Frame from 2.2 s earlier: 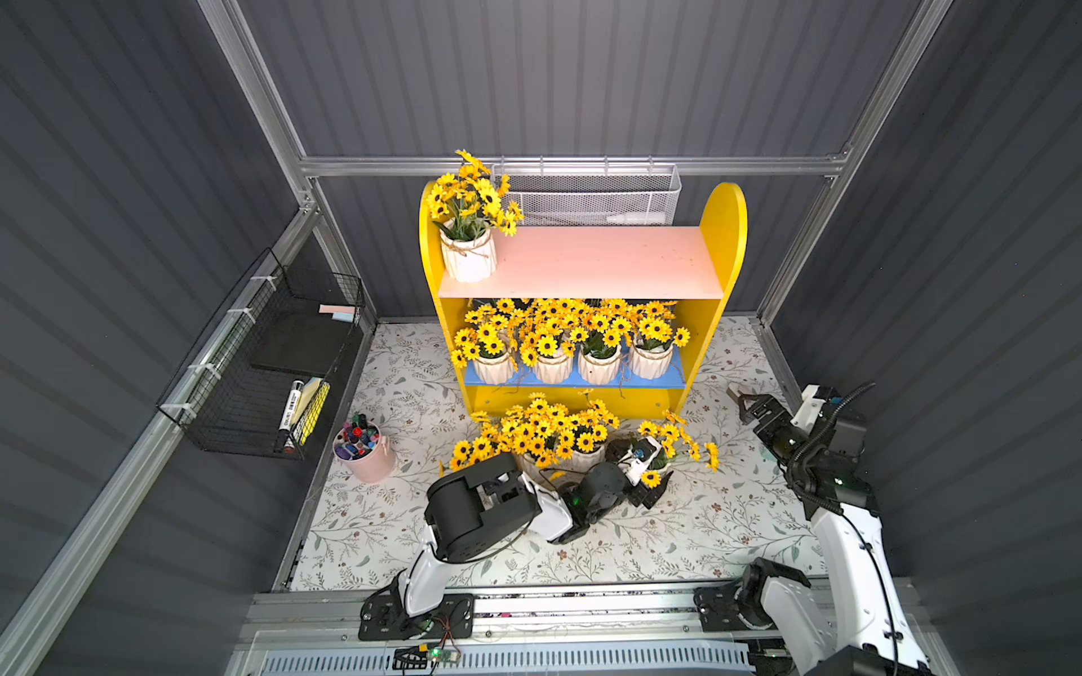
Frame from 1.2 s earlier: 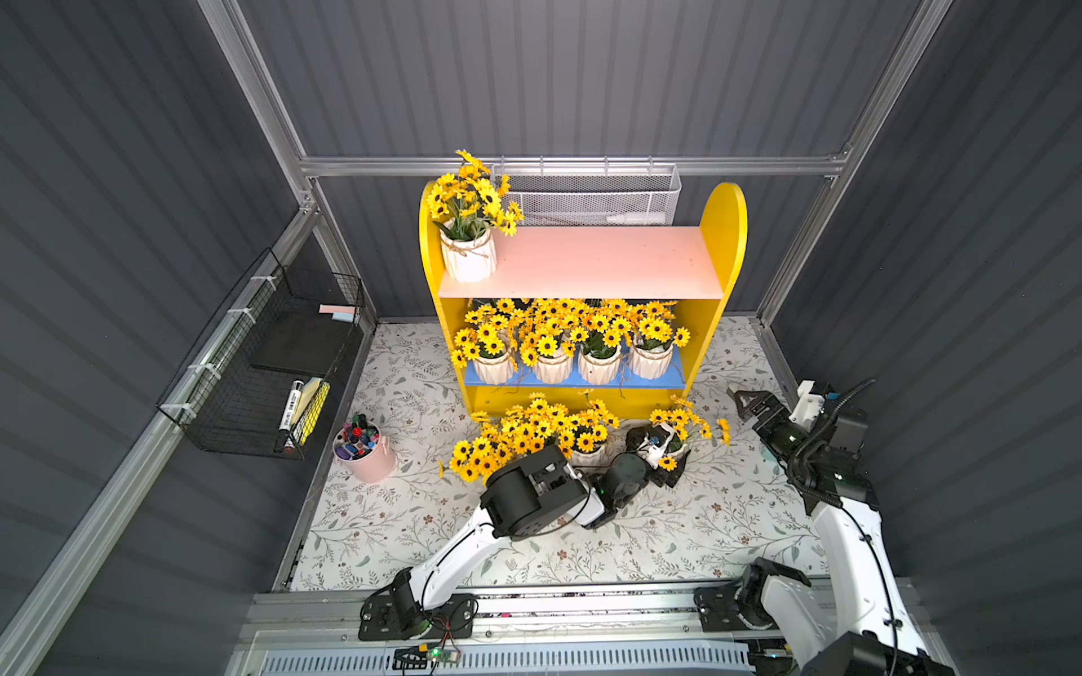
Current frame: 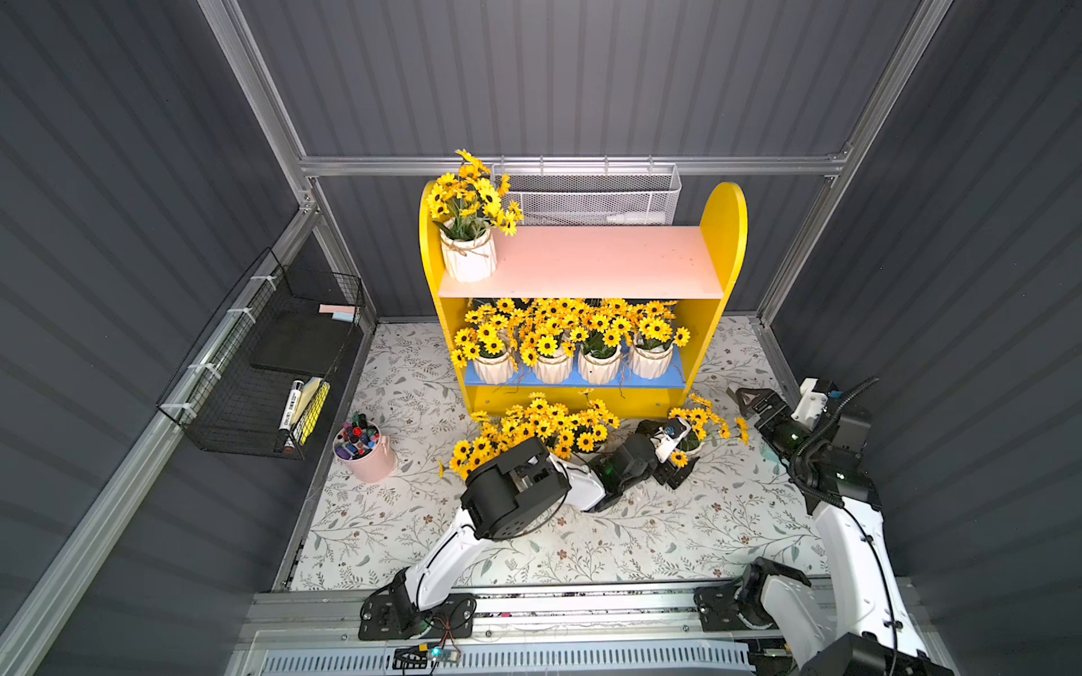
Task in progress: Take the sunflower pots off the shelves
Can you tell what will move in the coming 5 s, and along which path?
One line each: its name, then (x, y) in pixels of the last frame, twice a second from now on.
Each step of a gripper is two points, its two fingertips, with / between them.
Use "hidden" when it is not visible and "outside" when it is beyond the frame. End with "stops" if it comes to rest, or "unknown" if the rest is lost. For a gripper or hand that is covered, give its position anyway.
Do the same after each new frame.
robot's left gripper: (669, 428)/(699, 458) (659, 427)/(690, 462) (648, 369)/(690, 409) (505, 248)/(565, 264) (462, 266)/(516, 270) (453, 276)/(505, 277) (445, 264)/(498, 261) (449, 260)/(501, 259) (464, 258)/(515, 262) (462, 263)/(514, 271) (455, 247)/(507, 253)
robot's right gripper: (738, 390)/(761, 415) (739, 390)/(761, 416) (720, 385)/(740, 405) (719, 378)/(741, 396) stops

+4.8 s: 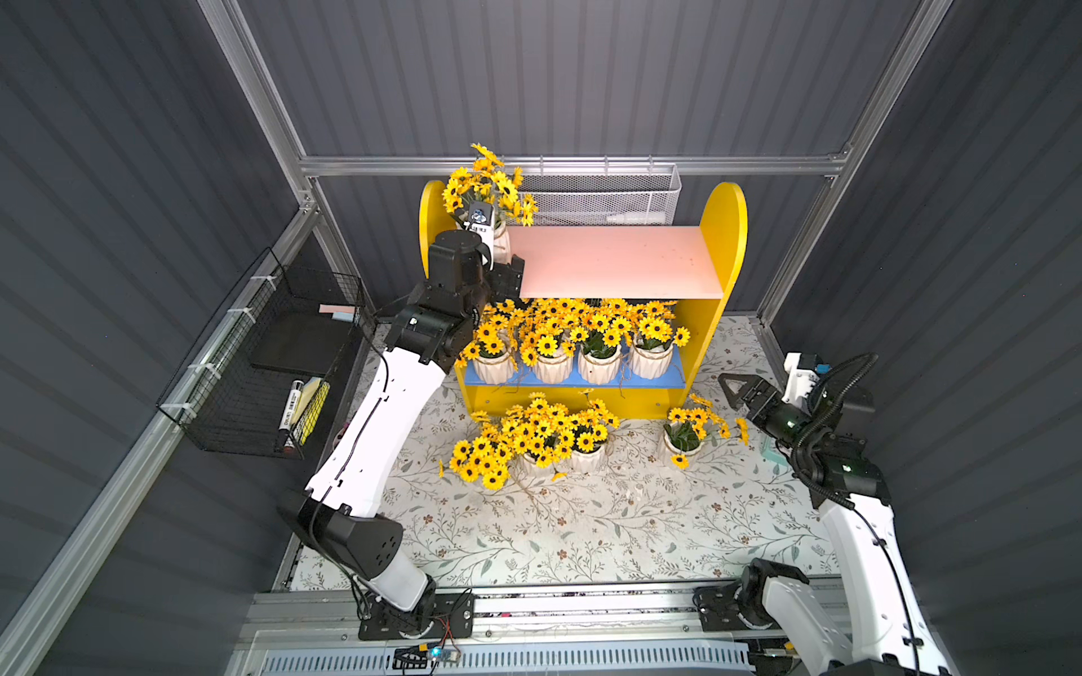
robot's left gripper: (459, 250)/(511, 258) (456, 246)/(507, 250) (456, 238)/(506, 239) (456, 235)/(506, 234) (455, 235)/(504, 231) (454, 234)/(502, 230) (458, 238)/(506, 236) (473, 242)/(522, 248) stops

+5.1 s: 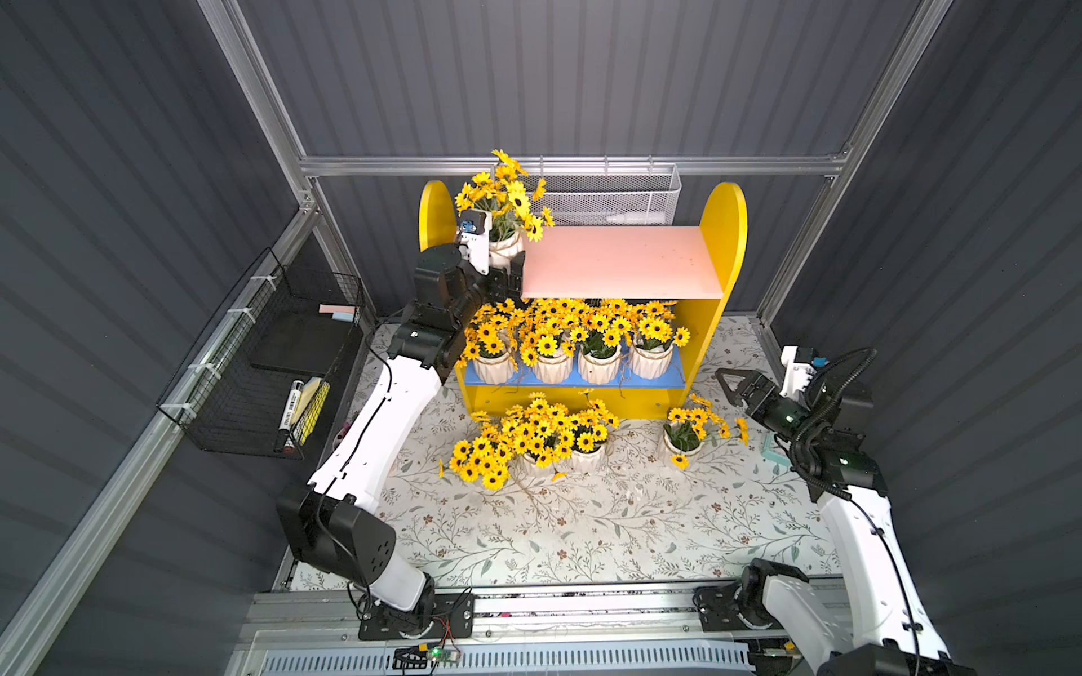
sunflower pot: (502, 215) (502, 215) (504, 213) (507, 213) (536, 220) (581, 323) (620, 433) (637, 491) (650, 494) (651, 467) (653, 449)
robot's left gripper: (476, 246)/(524, 255) (478, 239)/(525, 246) (482, 238)/(528, 245) (485, 236)/(530, 244) (512, 237)/(557, 254) (556, 285)/(601, 314) (599, 441)/(634, 480) (609, 476)/(641, 512) (627, 482)/(657, 516) (626, 453)/(661, 477) (629, 438)/(664, 456)

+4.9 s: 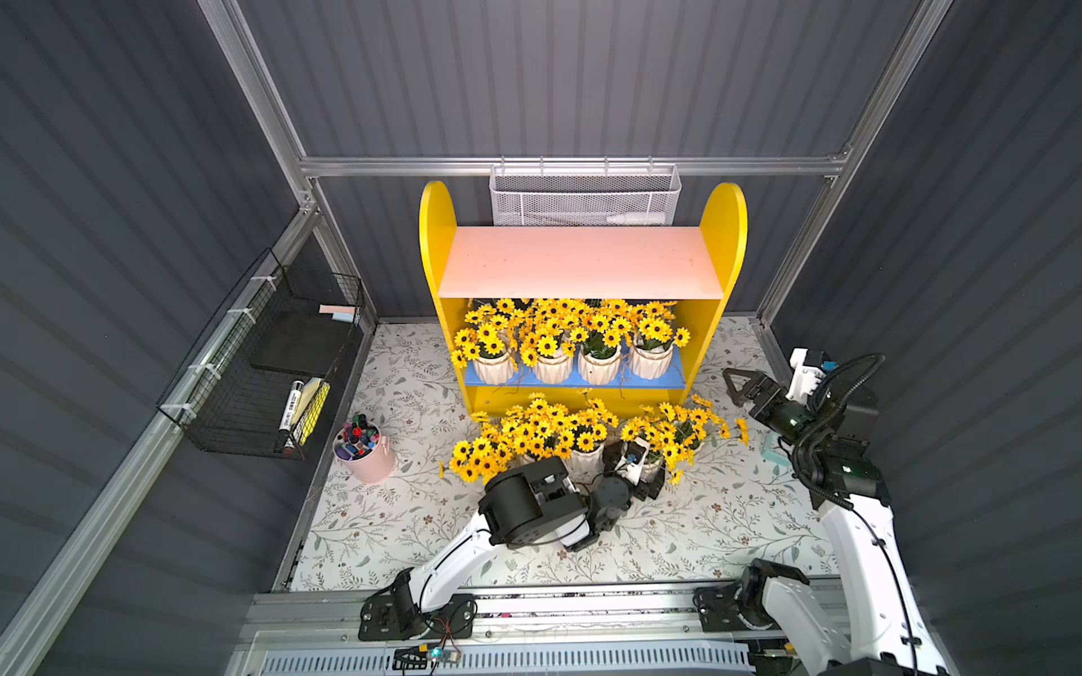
sunflower pot: (653, 450) (653, 448) (644, 450) (642, 451) (642, 451) (642, 451) (642, 448) (643, 443) (640, 436) stops
robot's left gripper: (629, 438)/(664, 457) (625, 439)/(661, 460) (616, 445)/(652, 468) (618, 448)/(653, 472) (618, 445)/(653, 469) (619, 446)/(653, 468) (619, 447)/(653, 469) (616, 451)/(650, 475) (609, 482)/(643, 511) (591, 476)/(629, 507) (521, 452)/(570, 468)
robot's right gripper: (725, 369)/(750, 385) (724, 370)/(748, 385) (722, 373)/(745, 389) (696, 404)/(720, 416) (673, 465)/(689, 473) (656, 486)/(669, 493) (646, 472)/(661, 480) (644, 469)/(661, 478) (645, 461)/(664, 471) (644, 453)/(663, 464) (650, 455)/(671, 465)

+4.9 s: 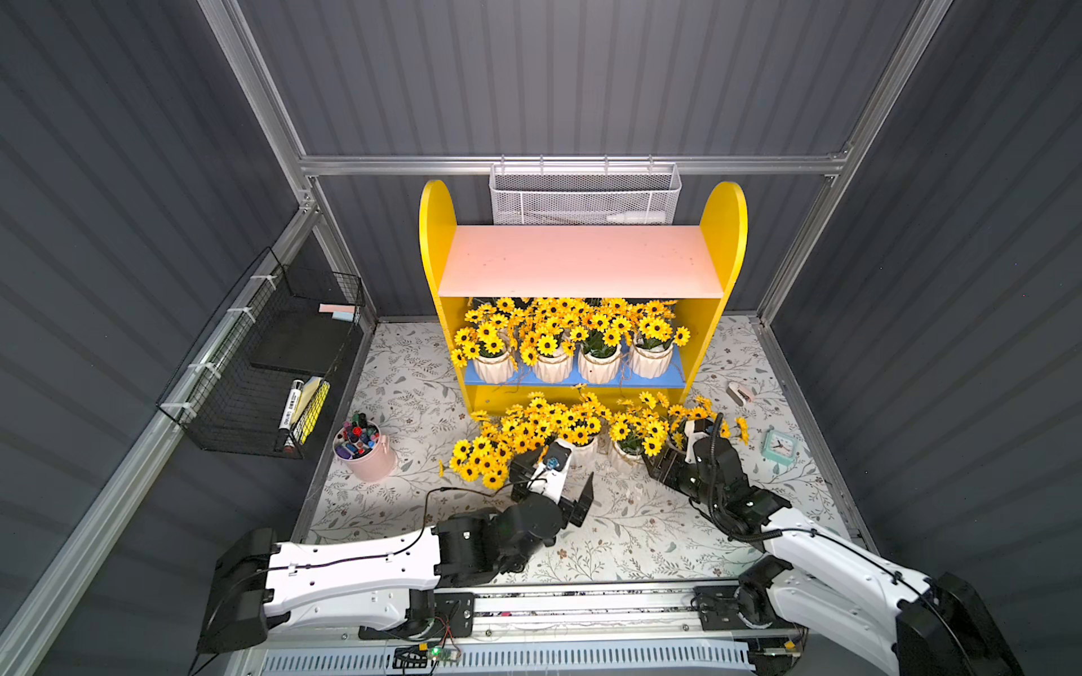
robot's left gripper: (543, 451)/(589, 473) (467, 487)/(507, 481) (457, 496)/(494, 489) (471, 451)/(520, 451) (468, 361)/(520, 362) (472, 354)/(519, 358) (480, 358)/(526, 364) stops
robot's right gripper: (644, 452)/(665, 462) (675, 466)/(693, 475) (675, 462)/(690, 468) (666, 433)/(686, 435) (641, 373)/(683, 375) (641, 357)/(681, 361) (634, 352)/(674, 354) (631, 351)/(670, 350) (631, 345)/(670, 344) stops

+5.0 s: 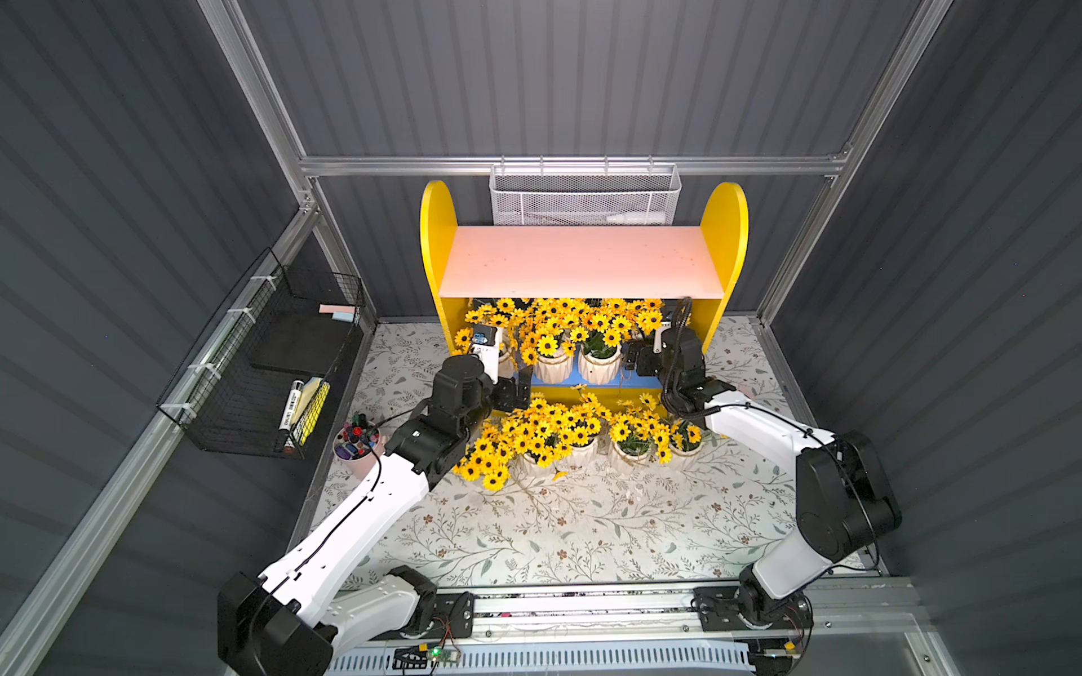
sunflower pot: (646, 335) (647, 336) (651, 345) (655, 352) (657, 357) (659, 360) (660, 364) (671, 370) (664, 382) (617, 429) (549, 483)
robot's right gripper: (630, 339)/(669, 339) (632, 341)/(669, 340) (633, 352)/(669, 350) (641, 361)/(678, 359) (644, 366)/(681, 363) (642, 368)/(678, 363) (641, 370)/(678, 362) (653, 381)/(692, 372) (644, 396)/(680, 382) (601, 449)/(631, 422) (542, 508)/(565, 470)

